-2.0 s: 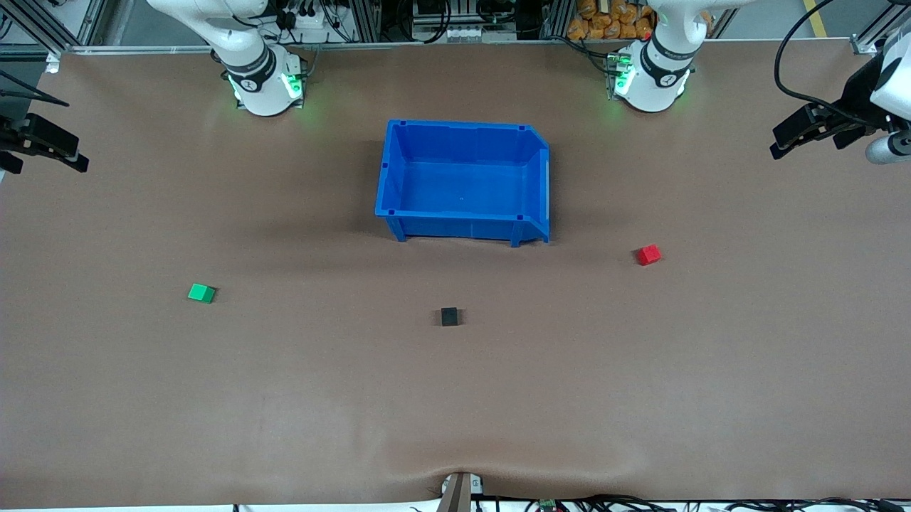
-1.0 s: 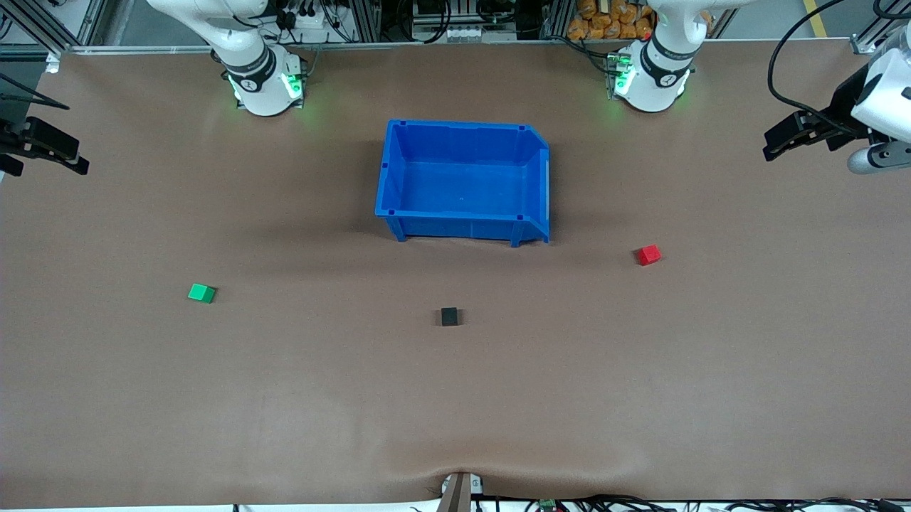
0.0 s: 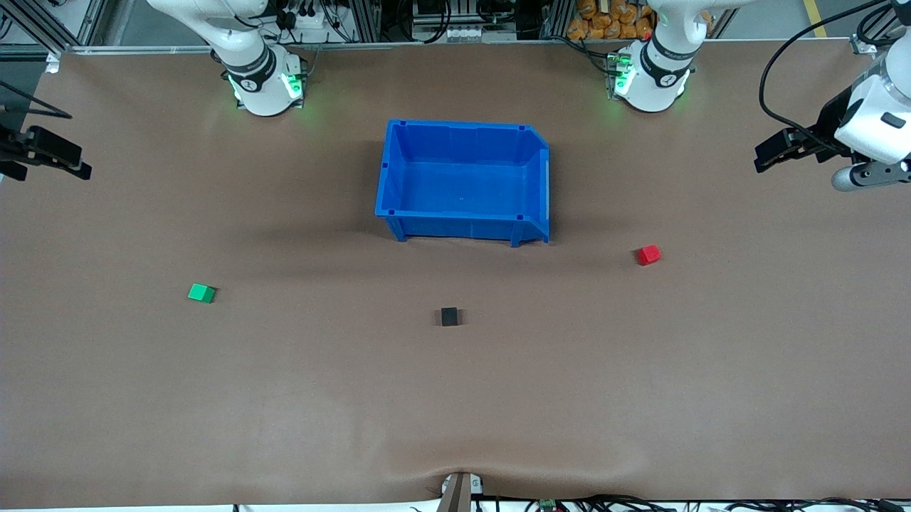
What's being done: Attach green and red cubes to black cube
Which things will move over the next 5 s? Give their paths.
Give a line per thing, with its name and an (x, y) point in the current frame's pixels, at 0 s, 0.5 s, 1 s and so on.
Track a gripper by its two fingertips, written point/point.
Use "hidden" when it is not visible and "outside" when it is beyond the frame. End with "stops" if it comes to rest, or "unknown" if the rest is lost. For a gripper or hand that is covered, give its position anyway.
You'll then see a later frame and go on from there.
green cube: (202, 293) (202, 293) (202, 293) (202, 293) (202, 293) (202, 293) (214, 295) (283, 299) (360, 312) (412, 320) (427, 318)
red cube: (649, 255) (649, 255) (649, 255) (649, 255) (649, 255) (649, 255) (649, 255) (649, 255) (641, 259) (614, 272) (565, 287)
robot's left gripper: (762, 170)/(819, 160) (751, 187)/(804, 177) (726, 220)/(775, 212) (687, 251)/(730, 244) (656, 259)/(693, 253) (644, 269)/(677, 261) (641, 265)/(672, 257) (644, 264)/(667, 257) (645, 265)/(658, 260) (619, 283)/(630, 274) (564, 299)/(570, 285)
robot's right gripper: (29, 176)/(88, 175) (62, 253)/(112, 255) (133, 295)/(173, 298) (166, 305)/(200, 310) (178, 301)/(208, 307) (196, 296)/(211, 299) (203, 295)/(217, 301) (274, 297)/(285, 308) (360, 307)/(365, 323) (411, 314)/(413, 329) (427, 313)/(428, 328)

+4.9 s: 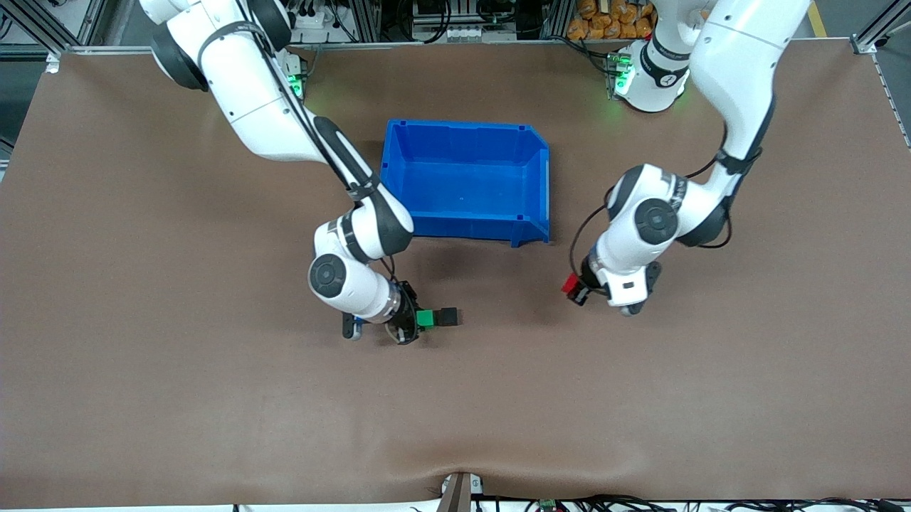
red cube: (572, 284) (540, 299) (519, 303) (498, 307) (484, 313) (480, 320) (477, 321) (475, 318) stops
robot's left gripper: (575, 296)/(582, 283) (543, 308)/(548, 293) (520, 310)/(523, 295) (498, 317)/(498, 301) (491, 320)/(490, 305) (488, 326)/(486, 311) (483, 327)/(482, 312) (480, 325)/(479, 310) (479, 322)/(477, 307) stops
robot's right gripper: (421, 313)/(422, 329) (437, 304)/(438, 326) (432, 303)/(433, 340) (401, 299)/(406, 338) (299, 298)/(319, 336) (217, 289)/(253, 316) (107, 257)/(156, 268) (67, 210)/(125, 212) (80, 208)/(133, 211) (57, 194)/(116, 196) (39, 179)/(101, 179)

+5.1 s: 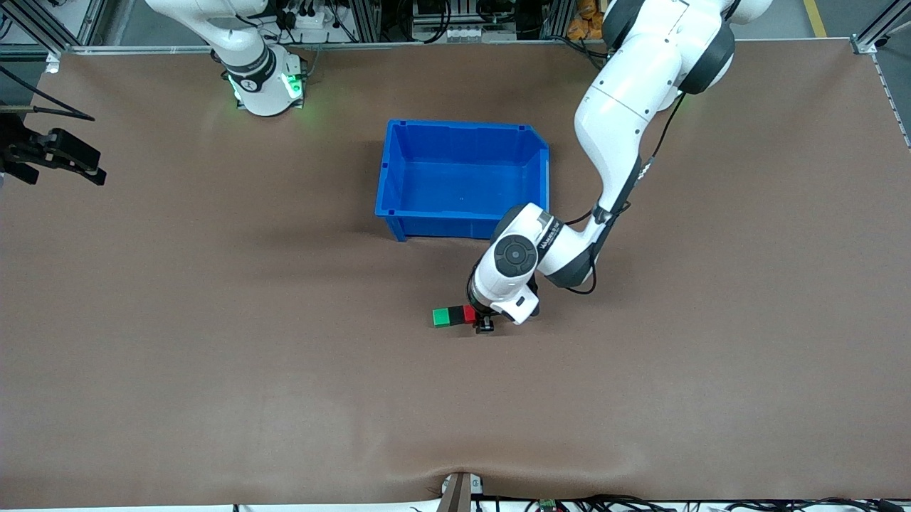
robot's left gripper: (477, 321)/(475, 295) (492, 326)/(494, 287) (573, 331)/(593, 290) (684, 289)/(725, 254) (745, 222)/(796, 201) (754, 163)/(809, 151) (753, 157)/(809, 146) (754, 159)/(809, 148) (761, 160)/(817, 148) (772, 160)/(827, 147) (769, 160)/(824, 147)

